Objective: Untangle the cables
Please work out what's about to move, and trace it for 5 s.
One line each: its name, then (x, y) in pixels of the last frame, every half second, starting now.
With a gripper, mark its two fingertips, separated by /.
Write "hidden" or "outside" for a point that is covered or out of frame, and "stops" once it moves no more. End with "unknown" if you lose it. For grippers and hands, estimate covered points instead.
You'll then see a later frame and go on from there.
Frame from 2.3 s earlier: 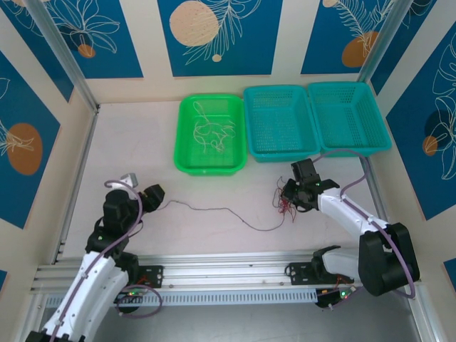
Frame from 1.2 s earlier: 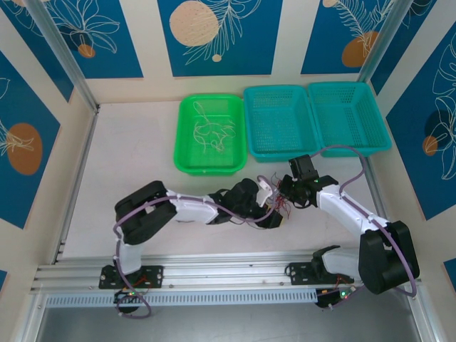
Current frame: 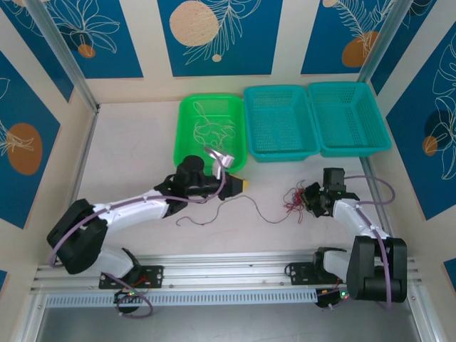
black cable: (245, 210) (245, 212) (246, 214) (224, 210) (220, 203) (216, 208) (215, 207) (227, 198) (250, 193) (262, 190) (253, 197)
red cable: (296, 202) (295, 202) (294, 202) (265, 212) (257, 197) (248, 208) (249, 202) (256, 186) (271, 188) (279, 190) (265, 191)
black cable: (299, 197) (297, 197) (296, 197) (266, 212) (260, 197) (251, 207) (252, 201) (257, 184) (274, 186) (282, 186) (266, 185)
black cable: (298, 199) (297, 199) (296, 199) (265, 213) (258, 199) (249, 208) (250, 202) (256, 186) (273, 188) (281, 188) (266, 187)
robot's left gripper: (246, 183)/(248, 184) (281, 212)/(287, 217) (292, 222)/(293, 223) (266, 190)/(266, 190) (254, 191)/(254, 191) (255, 196)/(255, 196) (260, 194)/(260, 194) (254, 193)/(254, 193) (196, 154)/(196, 154) (221, 176)/(228, 181) (250, 186)/(256, 195)
robot's right gripper: (302, 197)/(303, 199) (298, 197)/(299, 198) (299, 196)/(300, 198) (312, 203)/(314, 208) (273, 184)/(282, 188) (254, 214)/(267, 210) (244, 201)/(259, 194) (248, 182)/(249, 181) (289, 190)/(290, 191) (273, 184)/(274, 184) (256, 187)/(257, 187)

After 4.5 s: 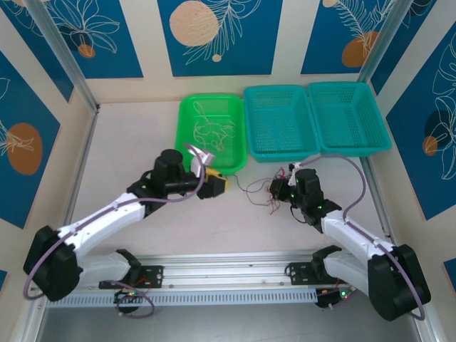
black cable: (262, 190) (253, 197) (246, 184) (216, 187) (219, 188) (220, 189) (226, 181) (264, 134) (277, 103) (266, 127) (268, 126)
red cable: (279, 190) (265, 191) (274, 182) (298, 195) hidden (301, 195) stops
black cable: (282, 186) (266, 185) (276, 177) (299, 193) hidden (299, 194) stops
black cable: (281, 188) (266, 187) (275, 178) (299, 194) hidden (300, 194) stops
robot's left gripper: (222, 176)/(229, 182) (250, 186)/(256, 195) (245, 180)/(245, 180) (221, 164)/(222, 164) (225, 167)/(225, 167) (229, 167)/(229, 167) (208, 156)/(223, 165) (207, 156)/(220, 175) (210, 166)/(222, 186) (216, 173)/(229, 191) (230, 181)/(245, 196)
robot's right gripper: (272, 184)/(274, 184) (256, 187)/(257, 187) (272, 182)/(276, 183) (291, 195)/(299, 201) (253, 183)/(275, 181) (224, 203)/(233, 191) (231, 177)/(231, 177) (276, 92)/(276, 92) (284, 93)/(285, 94) (284, 116)/(300, 123) (299, 186)/(314, 199)

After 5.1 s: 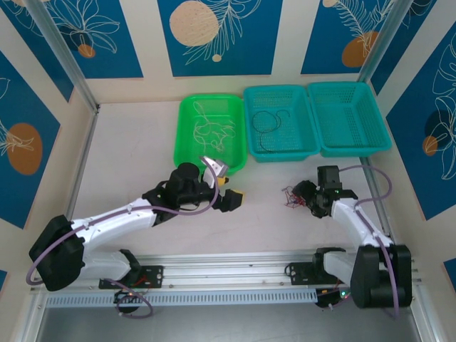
red cable: (301, 195) (291, 191) (259, 191) (251, 192) (271, 199) (256, 201) (232, 202) (235, 201) (254, 196) (291, 193) (272, 204)
black cable: (299, 194) (291, 188) (256, 187) (248, 188) (269, 193) (258, 196) (239, 199) (236, 198) (244, 196) (282, 193) (263, 204)
black cable: (300, 194) (289, 190) (254, 190) (244, 190) (258, 191) (249, 194) (234, 197) (230, 197) (235, 195) (275, 196) (255, 209)
robot's left gripper: (229, 181)/(244, 195) (225, 180)/(242, 192) (231, 175)/(246, 181) (237, 177)/(237, 177) (219, 178)/(219, 178) (225, 182)/(225, 182) (216, 185)/(216, 185) (206, 188)/(206, 188) (178, 188)/(178, 188) (160, 183)/(160, 183) (209, 188)/(214, 191)
robot's right gripper: (298, 192)/(312, 205) (299, 192)/(299, 192) (262, 187)/(262, 187) (253, 186)/(254, 186) (300, 196)/(301, 197) (271, 189)/(284, 195) (243, 190)/(257, 193) (240, 189)/(242, 189) (268, 179)/(268, 179) (331, 187)/(331, 187) (287, 187)/(287, 187)

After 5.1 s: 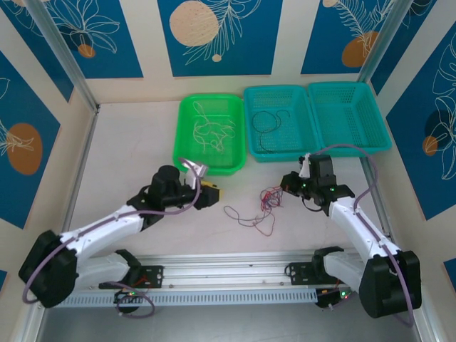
red cable: (269, 206) (259, 202) (262, 199) (288, 203) (284, 206) (277, 203) (276, 206) (274, 212) (271, 212) (271, 213) (267, 213)
black cable: (259, 207) (251, 207) (253, 203) (283, 197) (280, 199) (274, 199) (273, 204) (271, 210) (268, 211) (267, 212) (263, 212)
black cable: (252, 212) (246, 213) (248, 210) (276, 197) (274, 197) (265, 200) (262, 205) (256, 212) (254, 213) (252, 214) (246, 214)
robot's left gripper: (216, 187)/(222, 191) (242, 208)/(247, 215) (262, 214)/(263, 215) (241, 196)/(241, 196) (237, 195)/(241, 198) (265, 201)/(271, 207) (267, 210)/(267, 210) (262, 213)/(262, 213) (261, 215)/(261, 215) (260, 212)/(260, 212) (254, 207)/(254, 207)
robot's right gripper: (282, 182)/(283, 182) (267, 177)/(267, 177) (268, 172)/(268, 173) (304, 182)/(304, 182) (298, 194)/(298, 194) (293, 186)/(293, 186) (299, 189)/(300, 189) (302, 191)/(311, 200) (268, 188)/(278, 191) (268, 202)/(276, 205) (270, 201)/(270, 201)

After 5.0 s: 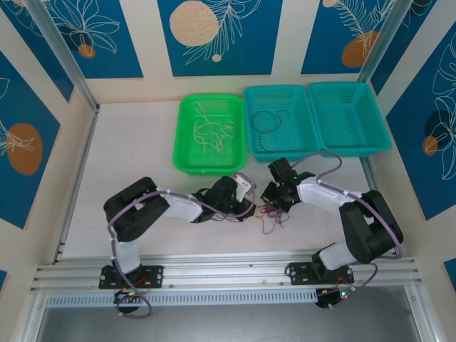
red cable: (269, 214) (239, 208) (236, 208) (230, 210) (225, 210) (228, 204) (227, 199) (219, 197) (209, 197) (194, 197) (195, 195)
black cable: (265, 212) (228, 213) (225, 213) (223, 214) (222, 212) (227, 206) (246, 197) (266, 194) (281, 195) (293, 180) (264, 180)
black cable: (249, 214) (215, 215) (212, 215) (210, 215) (208, 215) (207, 210) (207, 202) (205, 197) (202, 196) (188, 194) (194, 197)
robot's left gripper: (256, 208)/(256, 208) (227, 204)/(227, 204) (228, 206)/(228, 206) (216, 202)/(225, 205) (219, 201)/(228, 198) (224, 202)/(224, 202) (203, 193)/(203, 193) (199, 195)/(199, 195) (178, 191)/(178, 191) (151, 195)/(151, 195) (147, 193)/(157, 187)
robot's right gripper: (270, 202)/(270, 202) (311, 188)/(311, 188) (242, 193)/(252, 192) (235, 207)/(239, 207) (237, 203)/(237, 203) (236, 198)/(236, 198) (281, 190)/(281, 190) (305, 194)/(305, 194) (334, 199)/(334, 199) (356, 172)/(356, 172) (295, 152)/(295, 152)

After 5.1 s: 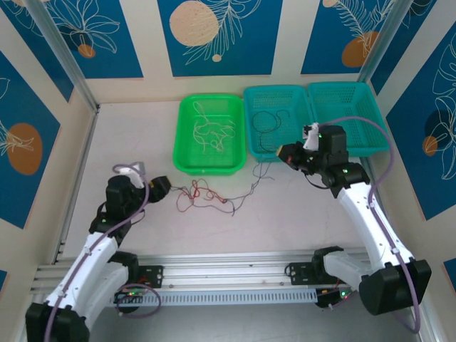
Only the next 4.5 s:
red cable: (197, 194) (199, 195) (203, 196) (205, 196) (205, 196) (205, 196) (205, 198) (205, 203) (205, 208) (204, 213)
black cable: (252, 182) (244, 163) (273, 175) (294, 185) (288, 182) (287, 183) (289, 184) (308, 186) (328, 188) (339, 183)
black cable: (198, 199) (201, 199) (209, 197) (216, 194) (216, 194) (216, 195) (215, 196) (213, 197) (210, 199) (207, 200)
robot's left gripper: (157, 183)/(169, 179) (236, 184)/(249, 196) (228, 185)/(228, 185) (237, 185)/(244, 192) (256, 181)/(267, 191) (257, 177)/(264, 185) (258, 190)/(258, 190) (254, 195)/(254, 195) (245, 200)/(245, 200) (228, 203)/(228, 203)
robot's right gripper: (279, 152)/(279, 152) (255, 142)/(255, 142) (306, 138)/(308, 139) (297, 159)/(297, 160) (290, 170)/(295, 175) (288, 175)/(294, 180) (279, 178)/(286, 189) (265, 181)/(269, 192) (291, 178)/(291, 179) (337, 163)/(337, 164)

